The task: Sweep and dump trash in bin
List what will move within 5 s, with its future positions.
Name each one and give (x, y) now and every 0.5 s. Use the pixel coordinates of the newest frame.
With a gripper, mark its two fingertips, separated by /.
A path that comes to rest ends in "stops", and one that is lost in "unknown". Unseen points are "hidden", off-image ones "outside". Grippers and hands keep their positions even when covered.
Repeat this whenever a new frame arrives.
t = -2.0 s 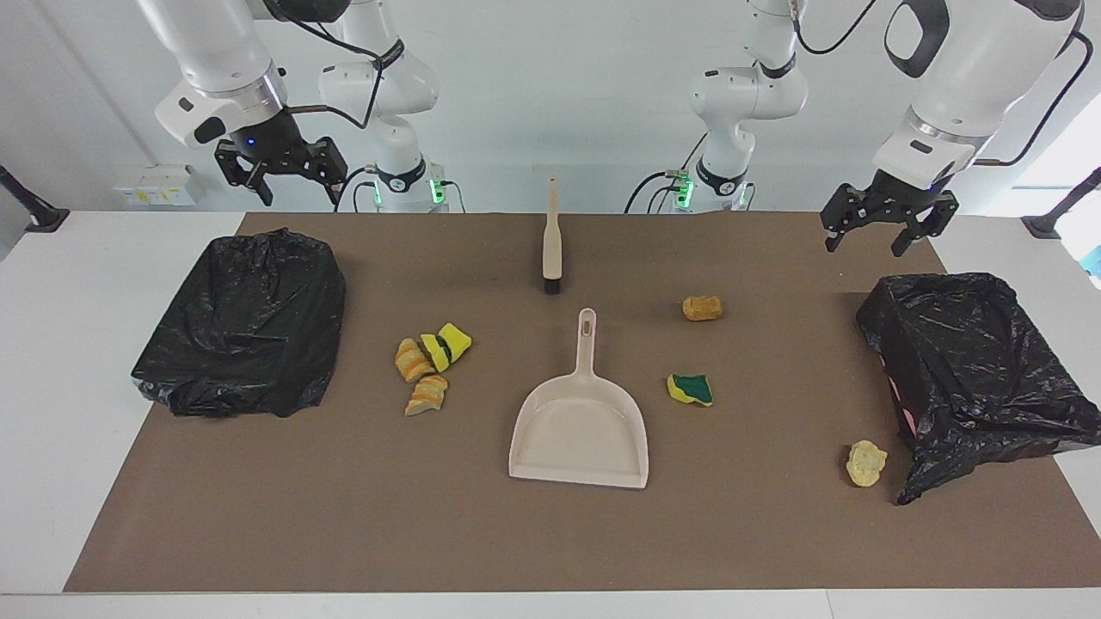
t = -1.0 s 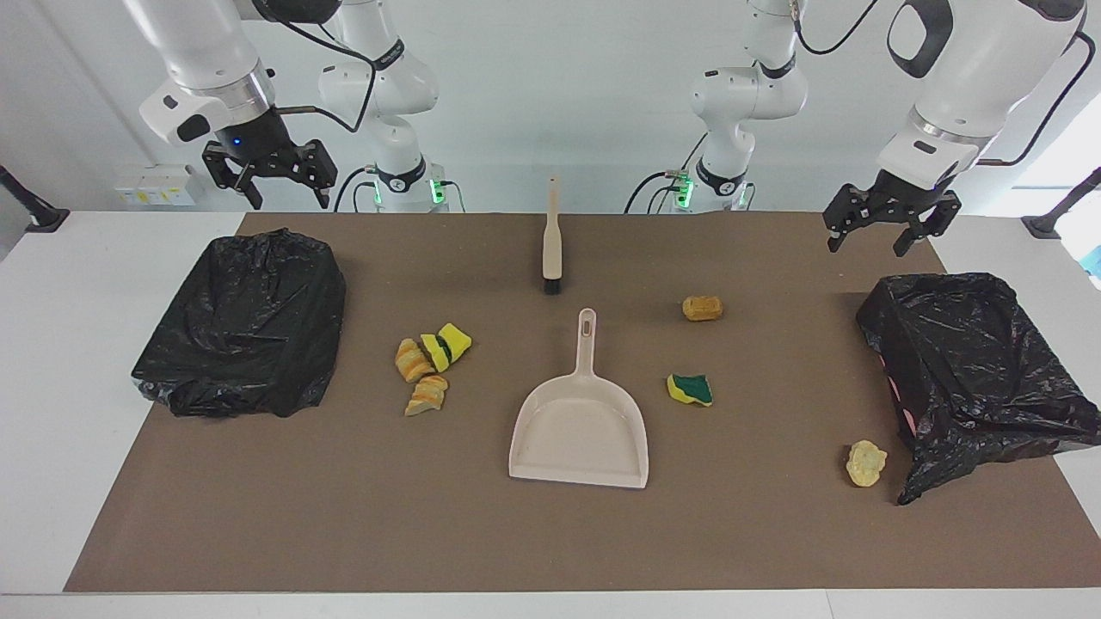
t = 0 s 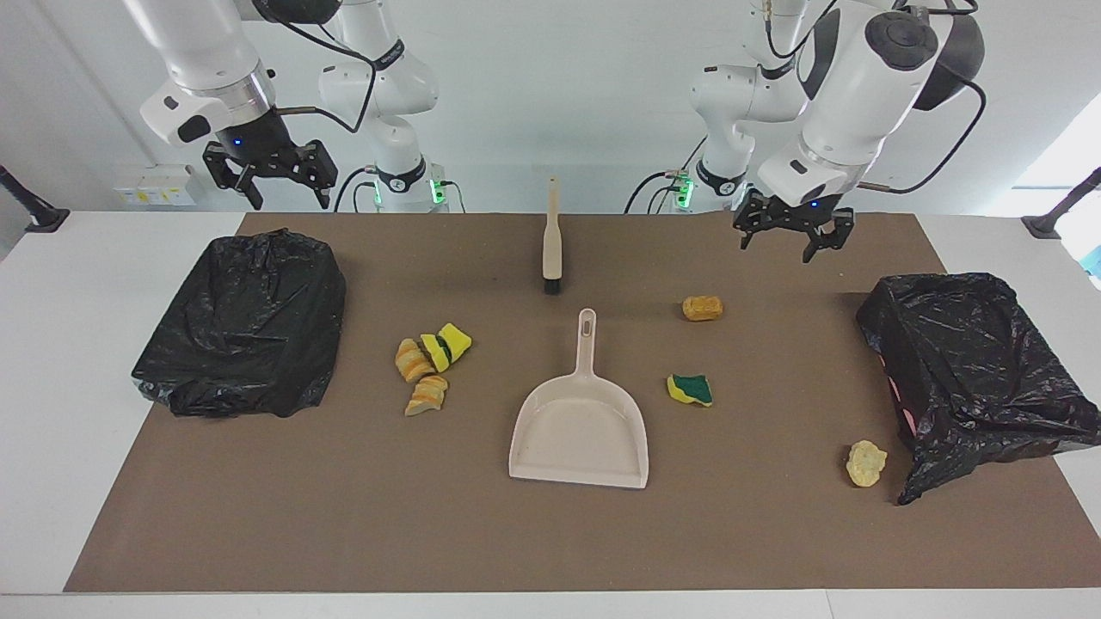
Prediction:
beige hand brush: (552, 244) (552, 244) (552, 244) (552, 244) (552, 244) (551, 244) (545, 244) (574, 238) (621, 253) (679, 293) (745, 348)
robot's left gripper: (751, 246)/(808, 257) (669, 236)/(723, 247) (591, 220)/(640, 229) (546, 211)/(588, 219) (532, 201)/(571, 209) (536, 207)/(574, 213) (548, 215)/(559, 217) (562, 203)/(574, 204) (607, 209)/(619, 209) (676, 249)/(690, 250) (738, 295)/(753, 297)
robot's right gripper: (262, 205)/(324, 205) (263, 206)/(325, 205) (263, 206)/(325, 205) (263, 206)/(324, 205) (263, 206)/(324, 205) (263, 206)/(324, 205) (263, 206)/(324, 205) (263, 206)/(324, 205) (295, 225)/(356, 224) (361, 270)/(420, 272) (450, 324)/(505, 331)

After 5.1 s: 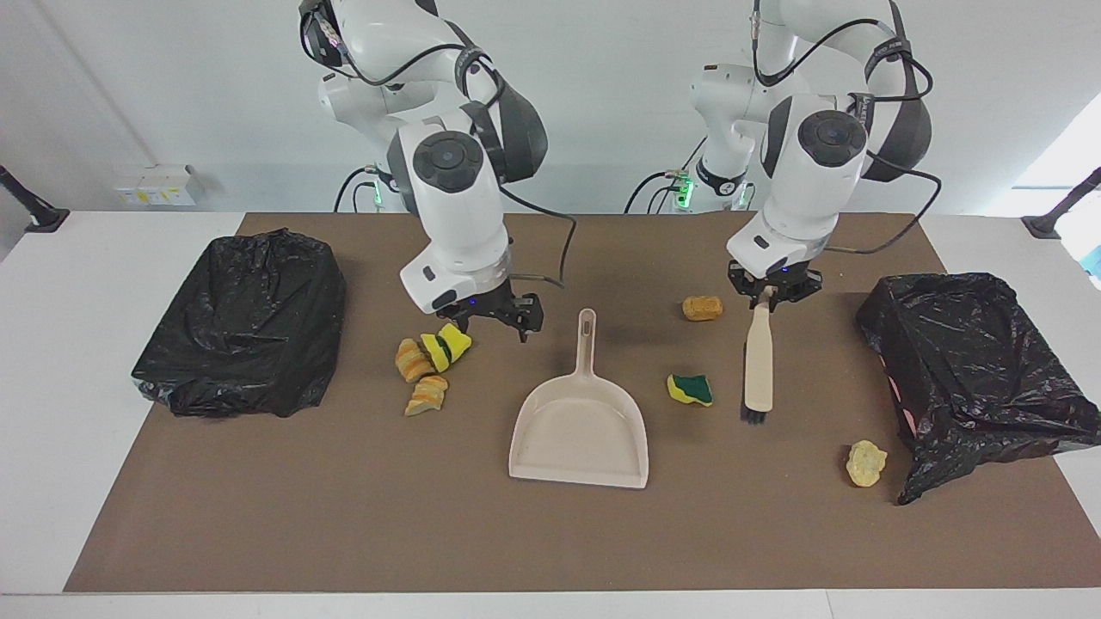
beige hand brush: (759, 359) (864, 432) (877, 435) (849, 415) (782, 372) (747, 353) (761, 352) (756, 345) (747, 345) (711, 347) (659, 337)
beige dustpan: (580, 420) (580, 420) (580, 420) (580, 420) (578, 419) (584, 418) (598, 405) (584, 362) (582, 332) (594, 330) (597, 330)
green and yellow sponge piece: (690, 389) (690, 389) (690, 389) (690, 389) (688, 389) (683, 390) (683, 390) (683, 390) (683, 390) (662, 381) (620, 362)
pale yellow bread piece: (865, 463) (865, 462) (863, 460) (824, 431) (747, 379) (702, 356) (697, 352) (698, 352) (698, 352) (678, 348) (636, 338)
robot's left gripper: (755, 307)/(771, 309) (855, 377)/(872, 378) (903, 398)/(920, 400) (858, 367)/(872, 372) (806, 330)/(817, 338) (763, 312)/(773, 320) (791, 309)/(803, 316) (770, 302)/(783, 304) (732, 296)/(744, 297) (717, 313)/(730, 314) (664, 299)/(676, 303)
robot's right gripper: (468, 329)/(522, 337) (551, 347)/(601, 354) (565, 342)/(612, 347) (563, 339)/(604, 343) (563, 346)/(599, 350) (575, 348)/(592, 348) (544, 334)/(560, 327) (503, 287)/(515, 277) (511, 298)/(520, 287) (528, 296)/(537, 285) (532, 296)/(540, 284)

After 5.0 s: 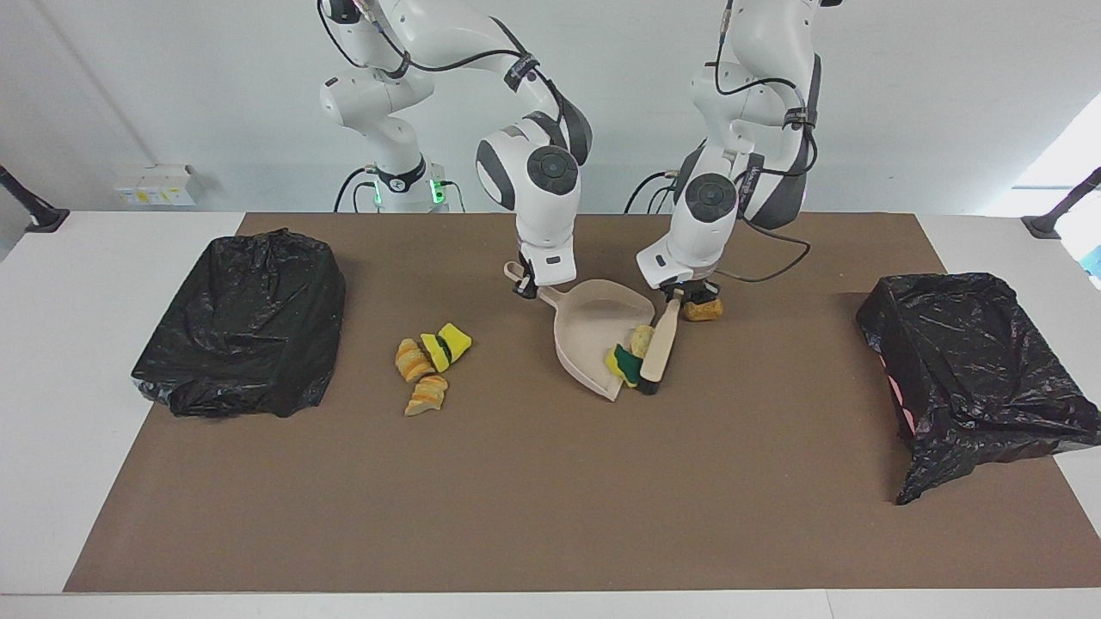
beige hand brush: (662, 340) (622, 301) (682, 297) (722, 280) (712, 288) (644, 301) (640, 301) (668, 307) (664, 301) (636, 287) (612, 278)
beige dustpan: (597, 330) (597, 330) (594, 330) (594, 334) (594, 334) (594, 334) (594, 334) (584, 334) (543, 328) (457, 314) (332, 301)
brown nugget: (702, 308) (702, 308) (702, 308) (702, 308) (692, 312) (620, 328) (603, 324) (598, 325) (567, 323) (484, 309) (363, 294)
green and yellow sponge piece: (624, 365) (576, 337) (583, 346) (587, 351) (587, 351) (587, 351) (585, 354) (575, 354) (529, 347) (433, 334) (306, 322)
pale yellow bread piece: (642, 340) (581, 313) (581, 316) (581, 322) (581, 322) (581, 321) (576, 320) (569, 319) (531, 311) (444, 294) (321, 281)
robot's left gripper: (671, 302)/(682, 306) (632, 261)/(643, 266) (670, 253)/(682, 252) (689, 238)/(700, 234) (685, 255)/(695, 251) (626, 263)/(637, 263) (627, 264)/(638, 265) (661, 268)/(673, 268) (660, 266)/(672, 266) (613, 248)/(625, 248) (602, 246)/(613, 245)
robot's right gripper: (532, 296)/(540, 284) (532, 296)/(540, 284) (527, 300)/(534, 288) (526, 311)/(532, 299) (526, 312)/(531, 299) (525, 311)/(531, 299) (525, 311)/(530, 299) (524, 311)/(529, 299) (479, 293)/(487, 281) (379, 265)/(392, 254) (251, 258)/(266, 246)

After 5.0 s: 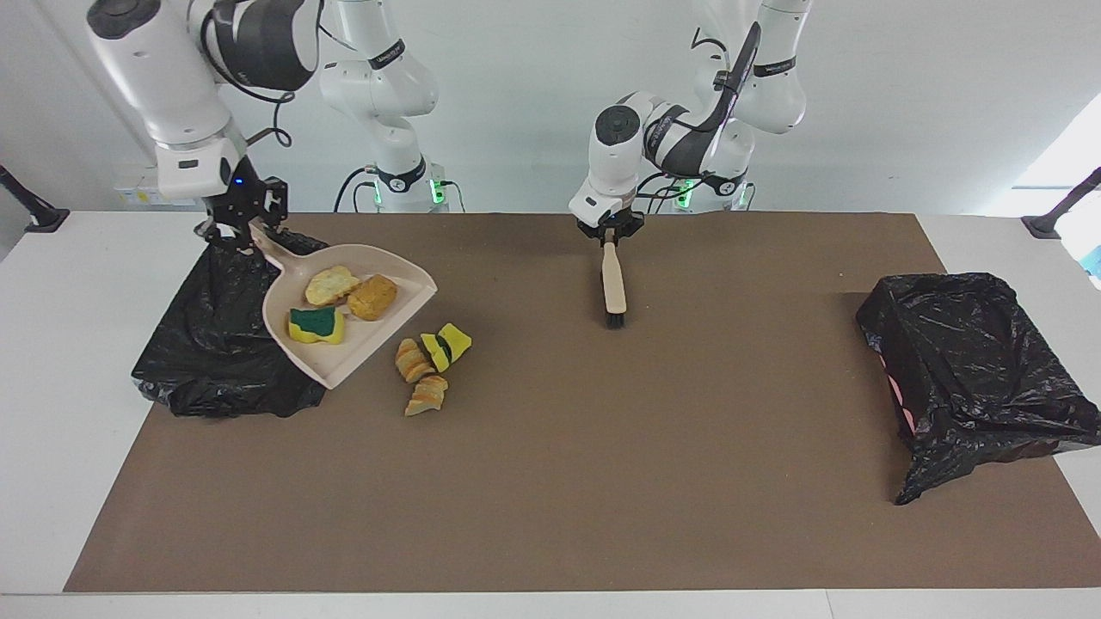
beige dustpan: (341, 304) (237, 268) (198, 268) (189, 279) (193, 280) (190, 274) (197, 260) (206, 246) (220, 239) (295, 273) (378, 314)
brown nugget: (372, 297) (268, 254) (233, 251) (269, 268) (299, 279) (299, 279) (299, 279) (299, 279) (299, 279) hidden (299, 279)
green and yellow sponge piece: (315, 325) (213, 287) (179, 286) (192, 299) (224, 309) (232, 304) (248, 301) (282, 313) stops
pale yellow bread piece: (330, 284) (223, 253) (182, 251) (191, 267) (265, 299) (266, 296) (265, 296) (266, 296) (263, 296) stops
robot's left gripper: (602, 245)/(613, 245) (595, 247)/(634, 244) (628, 249)/(673, 247) (717, 266)/(767, 271) (815, 267)/(868, 267) (838, 235)/(896, 234) stops
robot's right gripper: (263, 259)/(279, 247) (150, 231)/(165, 219) (99, 230)/(113, 218) (94, 245)/(104, 230) (94, 251)/(101, 235) (103, 249)/(106, 231) (128, 218)/(134, 200) (129, 203)/(136, 185) (121, 162)/(136, 149) (233, 180)/(255, 176) (355, 227)/(375, 226)

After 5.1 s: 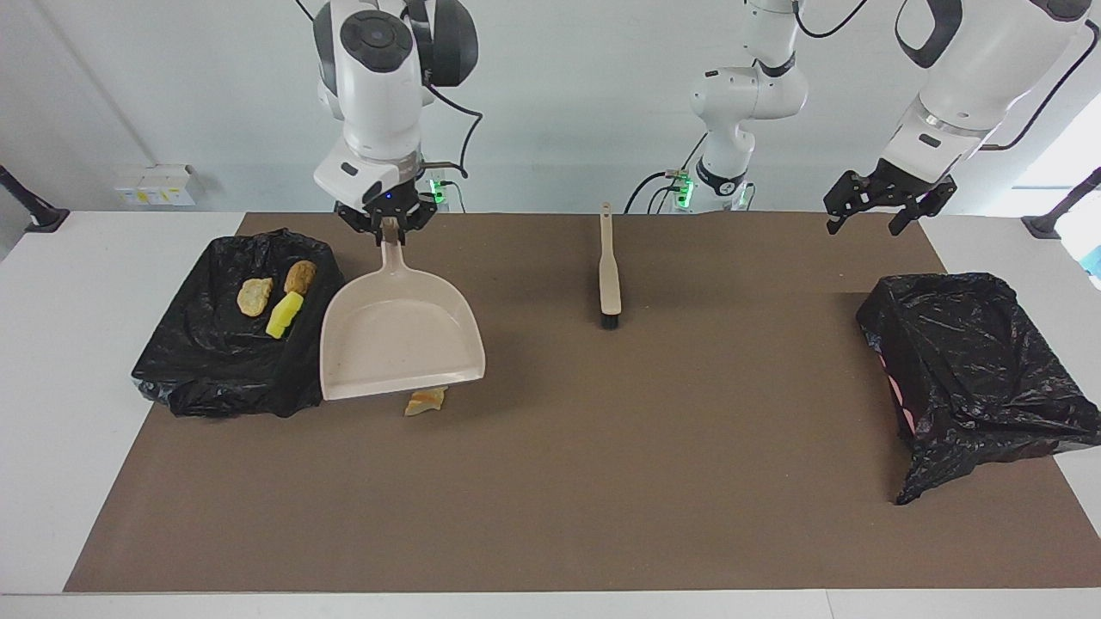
beige dustpan: (399, 327) (518, 415) (595, 440) stops
robot's left gripper: (835, 229)/(893, 230) (833, 229)/(891, 230) (834, 229)/(892, 230) (834, 229)/(892, 230) (835, 229)/(892, 230) (813, 224)/(871, 227) (737, 264)/(795, 274) (672, 325)/(725, 336) (601, 359)/(652, 369) (570, 362)/(619, 370) (577, 361)/(614, 363)
robot's right gripper: (380, 242)/(400, 241) (504, 331)/(523, 331) (580, 364)/(597, 363) (588, 362)/(605, 361) (585, 364)/(613, 363) (560, 333)/(613, 331) (567, 252)/(616, 247) (582, 227)/(625, 223) (584, 238)/(625, 235) (584, 237)/(623, 234) (597, 240)/(608, 239)

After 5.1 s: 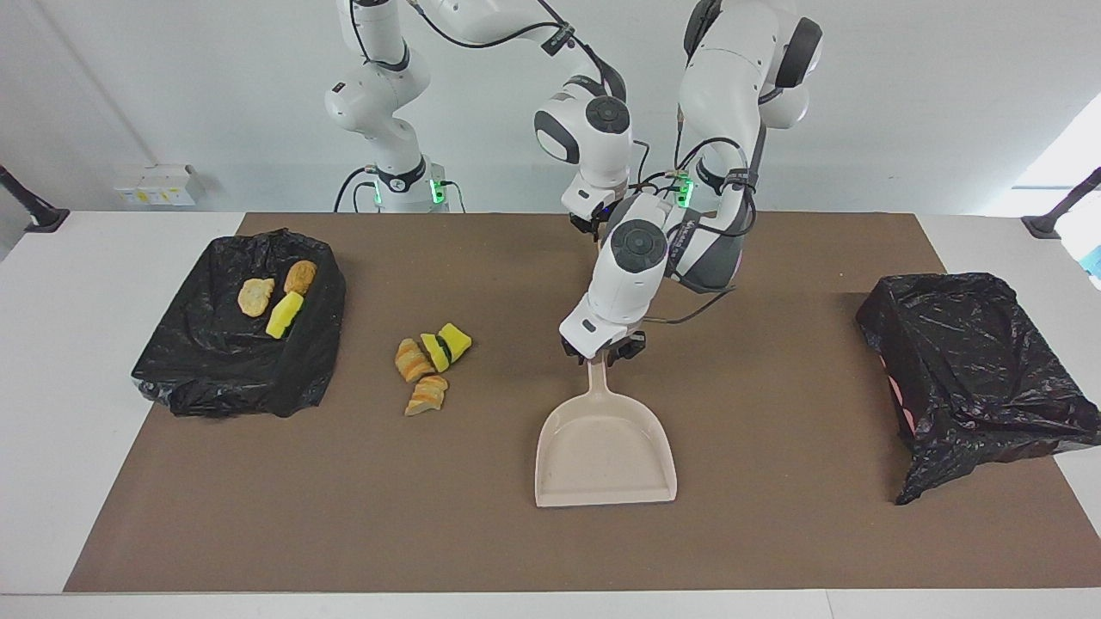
beige hand brush: (606, 277) (591, 266) (507, 250) (383, 299) (372, 340) (422, 343) (474, 332) (509, 316) (514, 292) (505, 257) (544, 241)
beige dustpan: (604, 440) (611, 447) (661, 472) (667, 448) (633, 402) (602, 370) (581, 352) (580, 349) (595, 352) (642, 361) (674, 365)
yellow sponge with dark stripe: (446, 346) (446, 346) (446, 346) (446, 346) (446, 346) (478, 341) (521, 336) (561, 334) (603, 338) (653, 351) (688, 354)
striped croissant piece: (413, 361) (413, 361) (413, 361) (413, 361) (413, 361) (450, 353) (496, 344) (534, 341) (574, 343) (620, 352) (652, 354)
striped croissant piece: (427, 395) (427, 395) (427, 395) (427, 395) (427, 395) (456, 390) (495, 384) (535, 381) (574, 384) (617, 396) (650, 399)
robot's left gripper: (581, 361)/(609, 363) (596, 367)/(612, 367) (657, 382)/(674, 385) (711, 362)/(727, 373) (710, 342)/(721, 356) (658, 323)/(664, 336) (650, 319)/(655, 332) (648, 321)/(652, 334) (661, 332)/(665, 345) (715, 360)/(717, 374) (796, 355)/(800, 370)
robot's right gripper: (597, 240)/(608, 239) (581, 227)/(593, 226) (507, 200)/(519, 202) (384, 244)/(398, 246) (365, 295)/(378, 295) (418, 298)/(431, 298) (473, 286)/(485, 286) (532, 270)/(544, 269) (498, 245)/(511, 244) (496, 199)/(509, 198) (538, 206)/(550, 205)

